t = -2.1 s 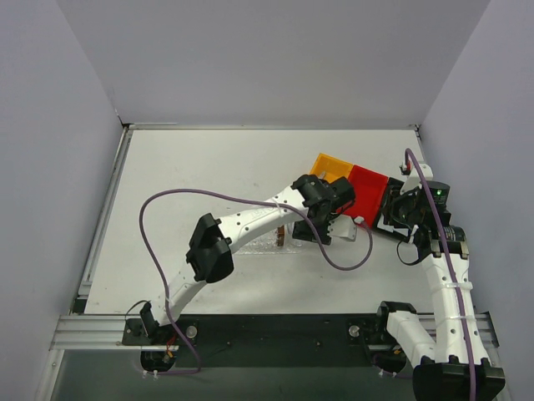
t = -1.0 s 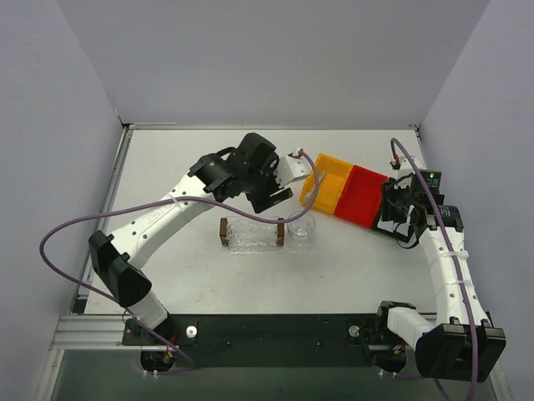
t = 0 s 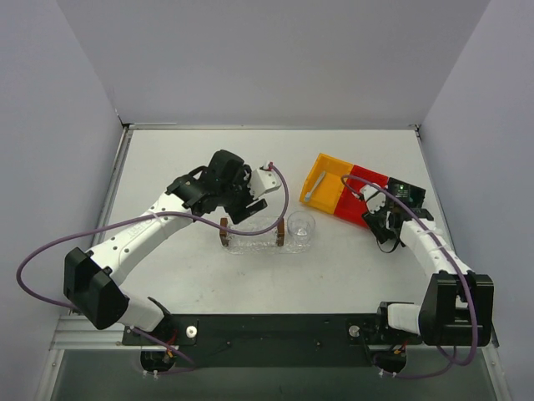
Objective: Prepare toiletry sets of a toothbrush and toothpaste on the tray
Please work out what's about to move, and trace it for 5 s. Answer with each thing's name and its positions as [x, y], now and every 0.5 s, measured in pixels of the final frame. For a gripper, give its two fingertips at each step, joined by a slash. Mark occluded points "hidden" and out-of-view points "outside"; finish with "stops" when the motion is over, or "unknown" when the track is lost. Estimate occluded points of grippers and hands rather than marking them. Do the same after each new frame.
white toothpaste tube with dark cap: hidden hidden hidden hidden hidden [390, 208] [392, 199] [373, 194] [348, 199] [335, 204] [336, 203]
robot's left gripper: [241, 193]/[251, 214] [242, 193]/[252, 215] [243, 194]/[252, 216] [242, 195]/[252, 217] [242, 194]/[252, 216] [249, 187]/[260, 208] [260, 177]/[273, 200] [279, 169]/[289, 194] [306, 169]/[311, 195] [323, 179]/[323, 202] [340, 182]/[337, 202]
robot's right gripper: [380, 235]/[389, 228] [380, 229]/[387, 223] [384, 224]/[386, 222] [385, 221]/[385, 221] [393, 205]/[393, 205] [400, 200]/[400, 200] [401, 187]/[401, 187] [380, 176]/[380, 176] [345, 184]/[345, 184] [336, 185]/[336, 185] [336, 186]/[336, 186]

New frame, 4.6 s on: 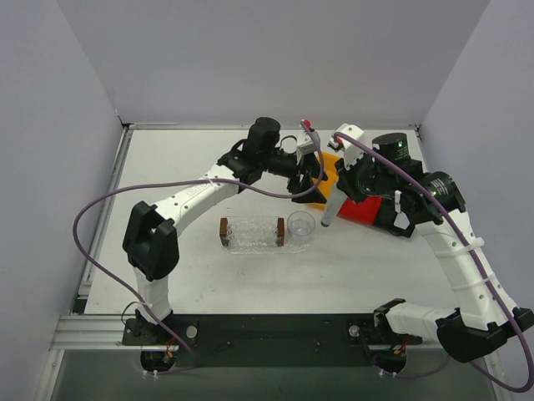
white toothpaste tube with dark cap: [335, 204] [336, 202] [337, 203] [326, 208] [293, 201] [256, 198] [240, 203] [236, 206] stops
robot's left gripper: [327, 178]/[327, 201] [344, 186]/[340, 206] [348, 193]/[346, 199] [341, 199]/[341, 199] [306, 190]/[306, 191] [257, 183]/[257, 184] [243, 190]/[243, 190] [239, 194]/[240, 194] stops
robot's right gripper: [336, 186]/[336, 186] [336, 186]/[336, 186] [338, 185]/[338, 185] [338, 186]/[341, 183] [345, 182]/[353, 176] [345, 184]/[353, 178] stops

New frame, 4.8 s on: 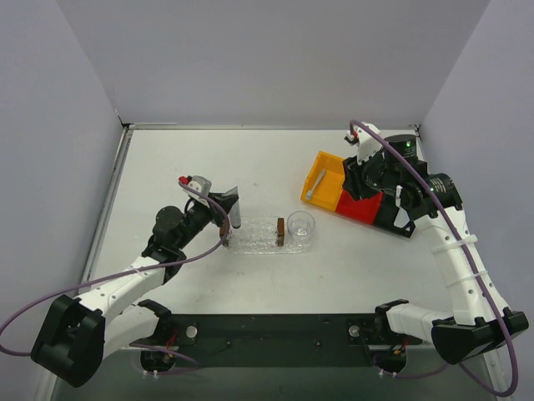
white toothpaste tube with dark cap: [234, 208] [234, 209] [234, 211] [235, 212] [235, 213] [235, 215] [236, 216] stops
robot's left gripper: [236, 195]/[236, 195] [236, 196]/[236, 196] [236, 198]/[236, 198] [237, 199]/[238, 199] [238, 201]/[238, 201] [238, 203]/[239, 204] [238, 205]/[239, 205] [238, 206]/[241, 208] [236, 204]/[243, 209] [229, 198]/[243, 207] [224, 181]/[244, 195]
robot's right gripper: [344, 185]/[351, 181] [344, 185]/[351, 181] [344, 187]/[351, 182] [344, 187]/[351, 183] [343, 188]/[350, 184] [343, 190]/[350, 185] [344, 190]/[351, 185] [344, 190]/[351, 186] [345, 190]/[352, 186] [347, 195]/[353, 191] [361, 200]/[371, 195]

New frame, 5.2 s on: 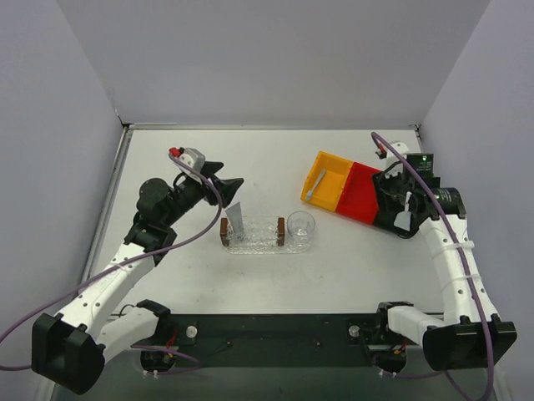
white toothpaste tube with teal cap: [405, 211] [405, 211] [405, 211] [405, 211] [404, 211] [403, 211] [404, 207] [404, 199] [380, 187] [334, 186] [315, 199]
robot's left gripper: [222, 164]/[243, 179] [219, 168]/[240, 183] [221, 172]/[242, 188] [221, 173]/[242, 188] [220, 174]/[241, 188] [219, 175]/[240, 189] [219, 174]/[240, 188] [220, 173]/[241, 188] [245, 156]/[259, 184] [288, 180]/[292, 217] [309, 186]/[306, 220]
robot's right gripper: [379, 202]/[393, 198] [385, 217]/[403, 211] [392, 213]/[409, 209] [394, 215]/[410, 214] [394, 217]/[408, 216] [397, 217]/[405, 217] [399, 213]/[405, 213] [403, 206]/[408, 205] [375, 194]/[380, 193] [330, 198]/[332, 196] [318, 207]/[319, 206]

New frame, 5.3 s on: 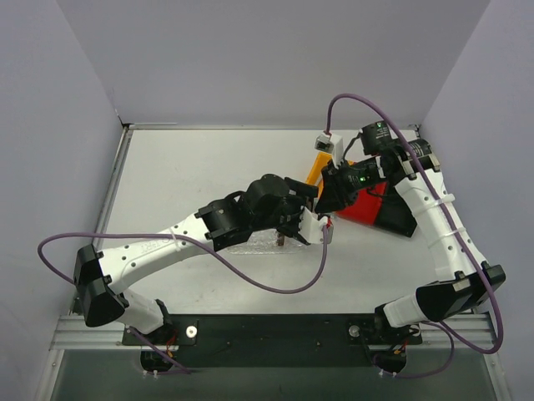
white toothpaste tube with teal cap: [312, 203] [311, 205] [293, 211] [276, 197] [273, 198] [274, 203] [274, 203] [276, 198] [271, 194] [261, 202] [256, 205]
robot's left gripper: [310, 187]/[307, 217] [307, 200]/[306, 205] [285, 211]/[285, 212] [270, 193]/[270, 194] [277, 207]/[277, 208] [278, 208]/[278, 208] [277, 208]/[277, 209] [269, 194]/[275, 213] [242, 185]/[254, 202] [196, 171]/[216, 184] [177, 176]/[199, 186]
robot's right gripper: [315, 210]/[316, 209] [316, 214]/[317, 212] [323, 210]/[329, 200] [314, 207]/[320, 195] [288, 199]/[293, 185] [281, 201]/[284, 190] [277, 200]/[279, 195] [277, 196]/[279, 192] [273, 192]/[274, 189] [258, 200]/[259, 198] [254, 203]/[255, 200]

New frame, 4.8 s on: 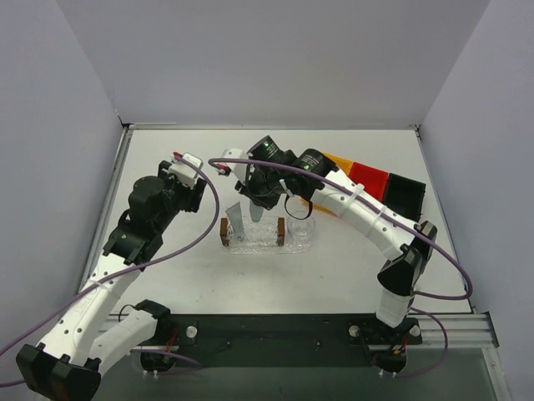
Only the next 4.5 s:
white toothpaste tube with teal cap: [257, 205] [255, 206] [254, 210] [254, 211] [253, 212] [253, 214] [253, 215] stops
robot's left gripper: [182, 175]/[203, 185] [172, 176]/[194, 185] [168, 176]/[190, 184] [167, 177]/[190, 184] [167, 178]/[190, 185] stops
robot's right gripper: [256, 203]/[257, 200] [254, 205]/[255, 203] [252, 209]/[253, 207] [252, 209]/[252, 208] [252, 210]/[252, 208] [251, 211]/[251, 209] [250, 214]/[251, 212] stops

